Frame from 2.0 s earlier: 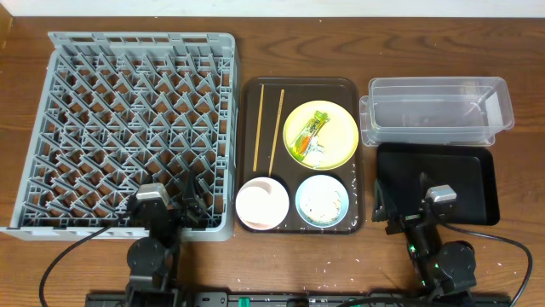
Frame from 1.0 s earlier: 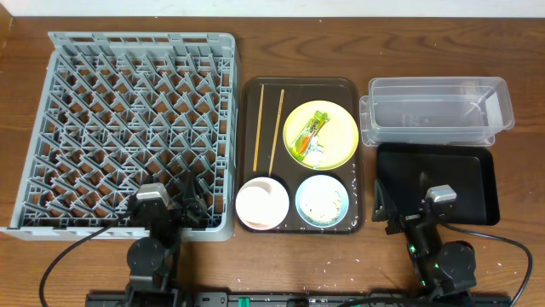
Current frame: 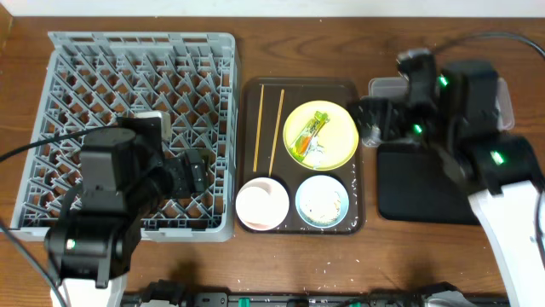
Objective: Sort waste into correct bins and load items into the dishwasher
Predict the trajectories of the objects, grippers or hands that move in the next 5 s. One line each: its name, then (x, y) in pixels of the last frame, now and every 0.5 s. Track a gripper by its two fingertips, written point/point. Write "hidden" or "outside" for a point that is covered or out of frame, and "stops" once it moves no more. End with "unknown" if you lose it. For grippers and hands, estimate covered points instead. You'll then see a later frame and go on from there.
green snack wrapper: (308, 135) (308, 135) (318, 132) (377, 104) hidden (400, 120) (400, 120) hidden (400, 120) (400, 120) hidden
crumpled white tissue: (316, 153) (316, 153) (324, 154) (324, 154) (323, 155) (332, 148) (372, 108) hidden (396, 115) (396, 115) hidden
white cup: (256, 203) (256, 203) (256, 203) (256, 203) (256, 203) (256, 203) (256, 203) (256, 203) (256, 203) (263, 188) (279, 131)
robot's left gripper: (170, 139)/(213, 141) (179, 141)/(220, 140) (178, 131)/(220, 133) (163, 147)/(209, 155) (163, 147)/(209, 155) (163, 147)/(209, 155) (163, 147)/(209, 155) (163, 147)/(209, 155) (163, 147)/(209, 155) (163, 147)/(209, 155) (216, 126)/(251, 150)
robot's right gripper: (348, 102)/(389, 97) (297, 129)/(322, 129) (324, 115)/(324, 115) (395, 95)/(404, 104) (317, 114)/(343, 118) (323, 143)/(323, 143) (399, 85)/(399, 85) (362, 103)/(383, 113) (262, 189)/(284, 181) (271, 200)/(271, 200) (285, 122)/(285, 122)

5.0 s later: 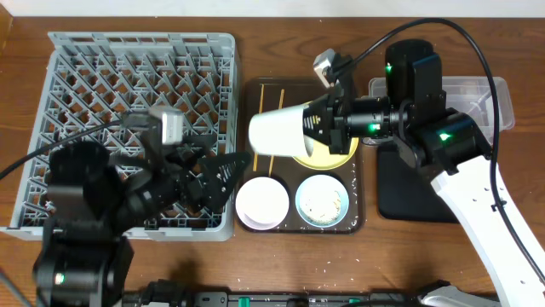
white cup: (279, 131) (260, 164) (261, 165) (177, 178) (105, 203) (104, 206) hidden hidden hidden hidden hidden
light blue bowl: (322, 201) (322, 201) (322, 201) (322, 201) (322, 201) (322, 201) (322, 201) (326, 194) (339, 166) (378, 162) (402, 157)
rice and food scraps: (322, 203) (322, 203) (322, 203) (322, 203) (322, 203) (322, 203) (322, 203) (326, 198) (341, 170) (385, 179) (410, 185)
robot's left gripper: (216, 126)/(251, 150) (263, 153)/(268, 180) (261, 153)/(268, 177) (148, 174)/(180, 163) (76, 199)/(99, 173) (96, 191)/(125, 160) (137, 176)/(182, 168) stops
robot's right gripper: (285, 122)/(285, 122) (253, 152)/(253, 152) (261, 147)/(265, 123) (313, 138)/(332, 126) (311, 146)/(333, 133) (307, 156)/(331, 145) (286, 187)/(306, 185) (303, 194)/(303, 194) (315, 166)/(315, 166) (389, 154)/(389, 154) (400, 150)/(400, 150)

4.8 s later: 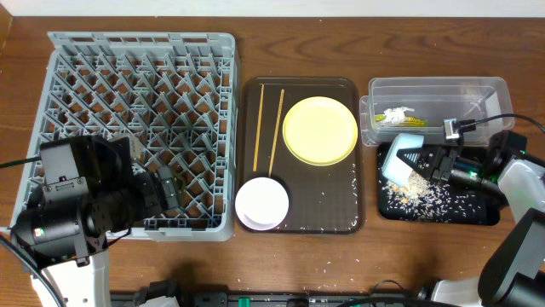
light blue bowl: (402, 159) (403, 154) (404, 150) (376, 167) (347, 184) (329, 193) stops
wooden chopstick: (276, 133) (276, 133) (276, 133) (276, 133) (276, 133) (276, 133) (276, 133) (275, 132) (267, 114) (225, 138) (216, 142)
robot's left gripper: (142, 177)/(185, 168) (142, 179)/(185, 170) (142, 179)/(185, 170) (142, 179)/(185, 170) (155, 175)/(197, 169) (206, 131)/(243, 141) (275, 131)/(294, 138) (282, 136)/(284, 137) (268, 121)/(270, 122) (220, 128)/(225, 128) (271, 116)/(287, 120)
robot's right gripper: (399, 153)/(399, 153) (403, 146)/(403, 146) (403, 145)/(403, 145) (387, 168)/(387, 168) (312, 197)/(312, 197) (310, 184)/(339, 181) (363, 147)/(390, 153) (360, 151)/(386, 157) stops

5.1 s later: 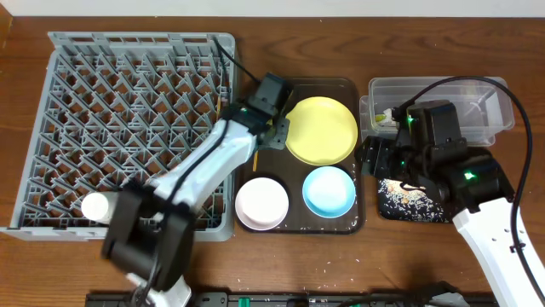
light blue bowl: (329, 192) (329, 192) (329, 192) (329, 192) (329, 192) (332, 192) (332, 193) (324, 194) hidden (151, 98) (173, 103)
wooden chopstick: (258, 127) (263, 128) (253, 130) (216, 145) hidden hidden (215, 148) (215, 150) (215, 158) stops
robot's left gripper: (271, 118)/(286, 122) (270, 129)/(275, 130) (259, 111)/(261, 112) (218, 131)/(228, 131) (299, 149)/(323, 160) (315, 179)/(327, 184) (322, 176)/(328, 179) (302, 171)/(303, 171) (155, 90)/(157, 90) (138, 89)/(139, 89) (157, 96)/(167, 98)
robot's right gripper: (357, 152)/(386, 158) (357, 153)/(386, 159) (357, 153)/(387, 160) (357, 153)/(386, 159) (369, 153)/(406, 166) (390, 150)/(429, 172) stops

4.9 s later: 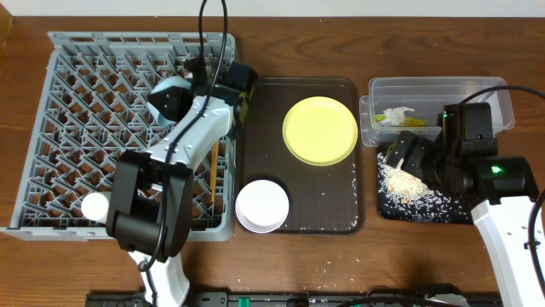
light blue bowl: (171, 101) (180, 112) (187, 120) stops
pale pink bowl: (262, 206) (262, 206) (262, 206) (262, 206) (280, 205) hidden hidden (147, 151) (158, 157) (170, 163) (179, 168)
robot's left gripper: (155, 92)/(162, 94) (160, 115)/(183, 118) (222, 139)/(248, 141) (257, 175)/(279, 184) (277, 182)/(281, 185) (269, 158)/(271, 159) (141, 141)/(142, 141) (137, 144)/(139, 144) (148, 154)/(151, 154) (154, 171)/(164, 171) (177, 166)/(209, 161)

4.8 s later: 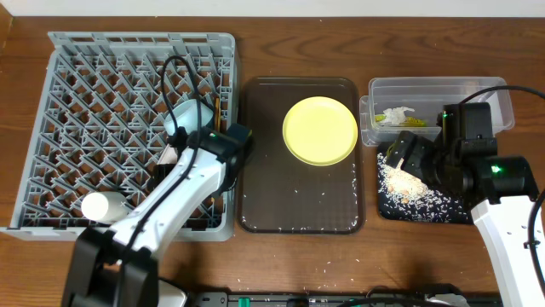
yellow plate: (320, 130) (320, 130) (320, 130) (326, 154) (280, 117) (214, 98) (199, 99) (202, 92) (207, 91) (213, 91) (212, 90)
robot's left gripper: (159, 180)/(184, 180) (225, 134)/(257, 132) (294, 137)/(315, 140) (301, 142)/(302, 142) (264, 107)/(265, 107) (155, 75)/(157, 75) (176, 79)/(200, 82) (186, 95)/(213, 96) (180, 81)/(196, 80) (193, 60)/(221, 59) (145, 127)/(192, 124)

